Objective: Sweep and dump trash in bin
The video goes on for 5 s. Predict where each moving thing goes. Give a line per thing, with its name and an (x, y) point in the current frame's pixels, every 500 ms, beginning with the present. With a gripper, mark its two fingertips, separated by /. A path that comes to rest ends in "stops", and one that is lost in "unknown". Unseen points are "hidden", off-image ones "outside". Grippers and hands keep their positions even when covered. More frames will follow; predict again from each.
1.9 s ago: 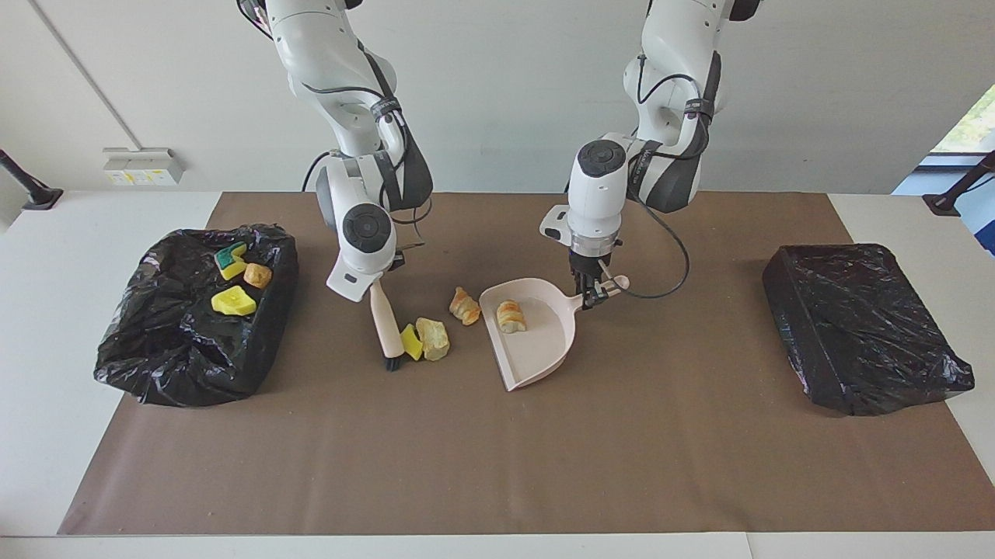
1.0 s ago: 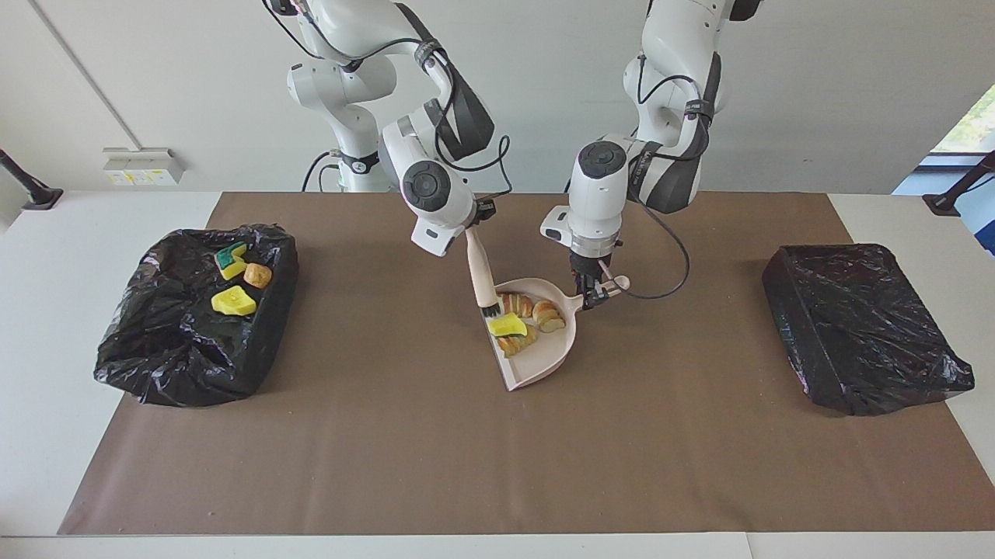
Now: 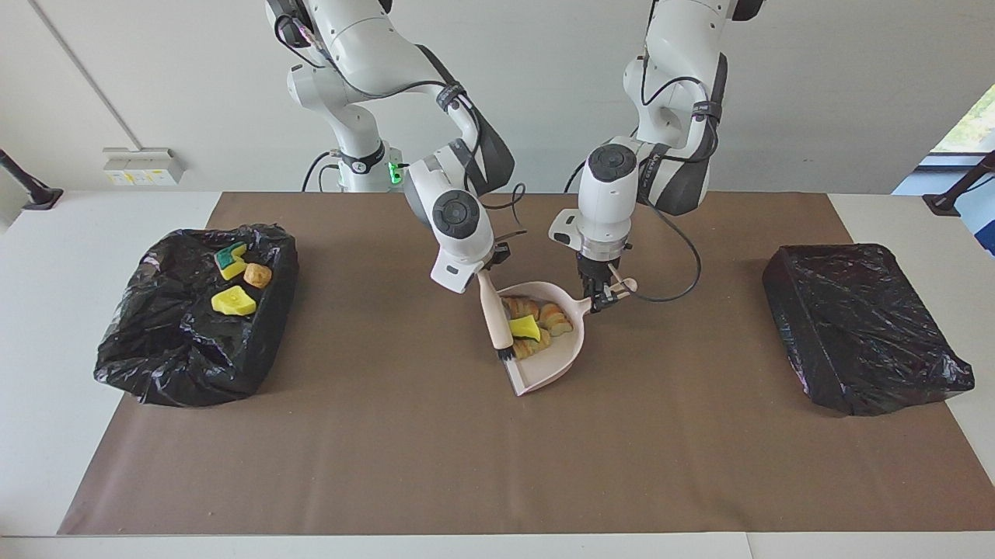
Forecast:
beige hand brush: (496, 315) (501, 293) (486, 271) (491, 243) (492, 236) stops
pale pink dustpan: (541, 332) (550, 336) (596, 338) (681, 328) (789, 308) (865, 292) (915, 279) (931, 273) (942, 269) (959, 261) (951, 259)
yellow and green sponge: (524, 328) (543, 328) (581, 327) (665, 313) (772, 292) (845, 278) (886, 270) (897, 266) (883, 273) (853, 288) (852, 287)
striped bread roll: (530, 343) (551, 343) (594, 345) (678, 334) (783, 314) (856, 300) (906, 288) (924, 280) (912, 287) (885, 302) (887, 306)
small croissant: (522, 309) (538, 312) (575, 310) (653, 299) (747, 280) (813, 269) (859, 258) (875, 251) (868, 256) (852, 269) (854, 269)
golden bread piece: (555, 320) (566, 321) (612, 321) (695, 312) (794, 293) (866, 278) (912, 261) (926, 251) (916, 257) (895, 272) (892, 275)
robot's left gripper: (589, 300)/(595, 311) (592, 301)/(598, 313) (642, 311)/(649, 323) (737, 303)/(745, 315) (853, 266)/(867, 277) (950, 235)/(969, 245) (981, 223)/outside outside outside outside outside
robot's right gripper: (489, 263)/(499, 260) (484, 252)/(495, 249) (486, 217)/(497, 217) (490, 200)/(499, 201) (492, 203)/(501, 204) (489, 205)/(502, 205) (468, 216)/(506, 217) (431, 233)/(474, 236) (370, 214)/(419, 217) (296, 174)/(346, 182) (216, 148)/(266, 154)

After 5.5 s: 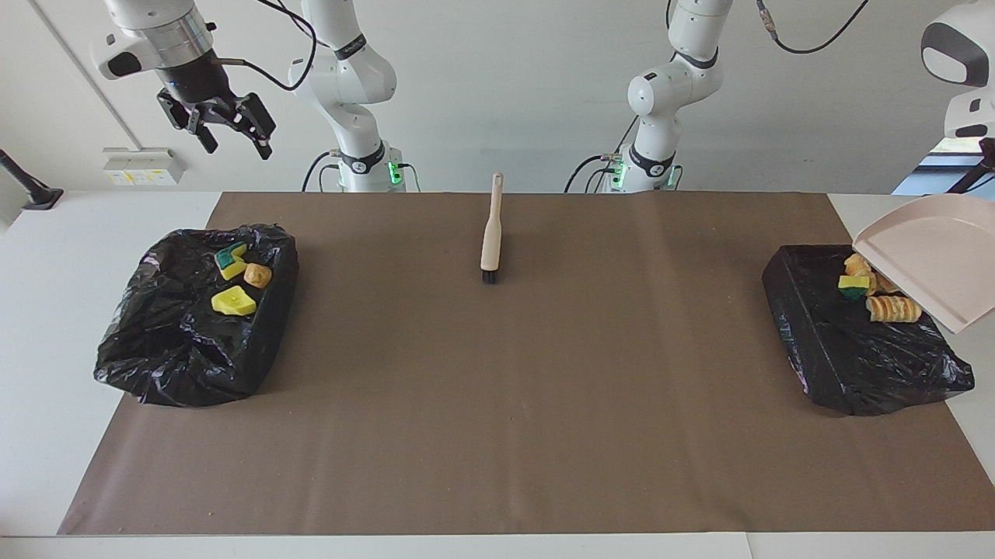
pale pink dustpan: (939, 256) (794, 299) (681, 323) (618, 342) (530, 370) (500, 385) stops
robot's left gripper: (973, 201)/(991, 212) (845, 238)/(863, 248) (711, 259)/(728, 265) (594, 284)/(610, 288) (515, 314)/(531, 316) (493, 330)/(508, 330) (486, 332)/(524, 331) (551, 322)/(600, 325) (679, 264)/(737, 270) (758, 195)/(820, 203) (760, 186)/(822, 194)
robot's right gripper: (224, 164)/(275, 170) (225, 190)/(278, 194) stops

